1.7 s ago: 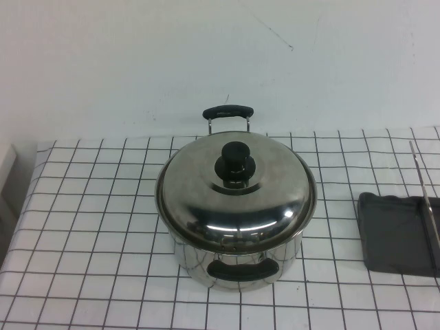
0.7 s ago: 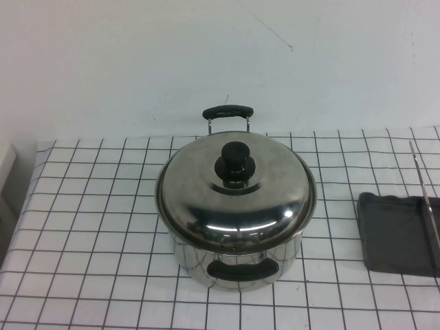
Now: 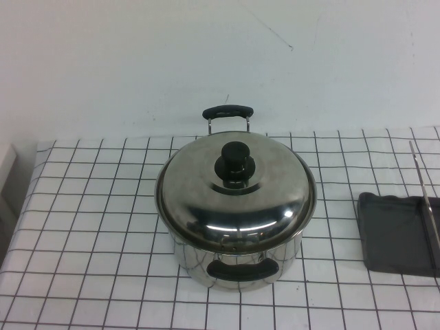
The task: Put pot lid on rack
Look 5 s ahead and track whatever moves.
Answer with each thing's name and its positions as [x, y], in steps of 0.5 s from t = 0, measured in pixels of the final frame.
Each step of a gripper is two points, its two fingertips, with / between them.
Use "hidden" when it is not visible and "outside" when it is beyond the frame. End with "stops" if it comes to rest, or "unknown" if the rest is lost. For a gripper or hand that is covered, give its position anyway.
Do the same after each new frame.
steel pot lid with black knob: [236, 188] [236, 188] [236, 188] [236, 188] [236, 188] [236, 188] [236, 175] [248, 128] [288, 142] [292, 144] [324, 142]
robot's left gripper: outside [6, 302]/[6, 302] outside [119, 140]/[155, 155] [210, 127]/[243, 140] [232, 135]/[262, 149] [244, 138]/[263, 147] [231, 42]/[255, 48] [258, 95]/[269, 79] [269, 112]/[271, 96] [278, 101]/[286, 90]

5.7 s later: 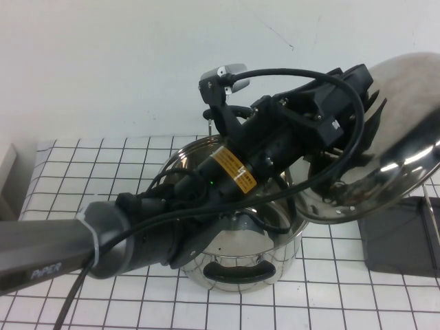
steel pot lid with black knob: [382, 138] [383, 128] [387, 116] [399, 98] [423, 137] [437, 169] [434, 161] [433, 161] [433, 172] [433, 177] [433, 182]
robot's left gripper: [349, 75]/[365, 70] [350, 75]/[367, 72] [340, 75]/[356, 70] [275, 77]/[290, 68] [215, 75]/[216, 75] [204, 117]/[204, 117] [203, 121]/[203, 121] [202, 125]/[202, 125] [203, 126]/[203, 126] [208, 137]/[208, 137] [192, 107]/[192, 107]
robot's right gripper: outside [407, 79]/[416, 92] [391, 84]/[393, 88] [407, 56]/[410, 56] outside [439, 151]/outside [424, 135]/[431, 134] [425, 137]/[431, 136] [416, 155]/[431, 154] [429, 173]/outside outside

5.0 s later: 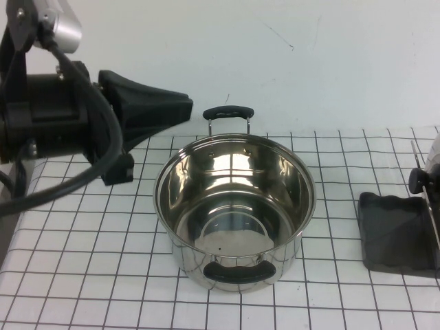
robot's left gripper: [192, 107]/[192, 107] [72, 171]/[72, 171] [14, 269]/[14, 269] outside outside outside outside outside outside outside outside

